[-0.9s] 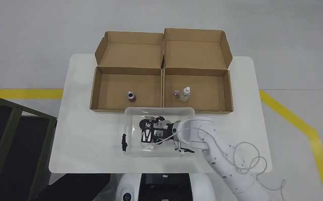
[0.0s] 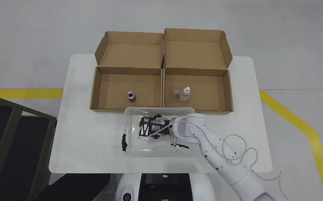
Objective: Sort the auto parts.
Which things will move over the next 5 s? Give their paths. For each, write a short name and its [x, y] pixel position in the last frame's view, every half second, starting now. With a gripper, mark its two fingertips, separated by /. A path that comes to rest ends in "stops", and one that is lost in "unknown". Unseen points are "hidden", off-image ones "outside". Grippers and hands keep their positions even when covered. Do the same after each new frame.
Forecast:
dark metal cylindrical sleeve: [145, 125] [144, 124] [143, 123] [140, 120] [138, 106] [135, 92] [143, 85] [150, 85] [148, 87] [140, 91] [137, 93]
robot's right gripper: [143, 136]/[146, 115] [142, 133]/[144, 118] [141, 131]/[143, 117] [135, 127]/[139, 112] [128, 116]/[134, 99] [127, 100]/[135, 80] [135, 94]/[145, 74] [142, 94]/[152, 73] [141, 95]/[150, 75] [132, 99]/[140, 82] [130, 100]/[137, 86]

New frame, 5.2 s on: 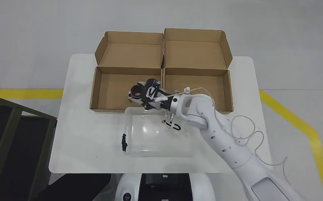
dark metal cylindrical sleeve: [137, 93] [140, 93] [142, 93] [144, 93] stops
robot's right gripper: [132, 99]/[138, 85] [134, 97]/[141, 85] [137, 97]/[143, 85] [138, 97]/[144, 86] [138, 98]/[145, 85] [134, 98]/[146, 76] [136, 100]/[154, 70] [159, 106]/[180, 76] [186, 113]/[211, 87] [212, 122]/[244, 101] [221, 128]/[256, 109]

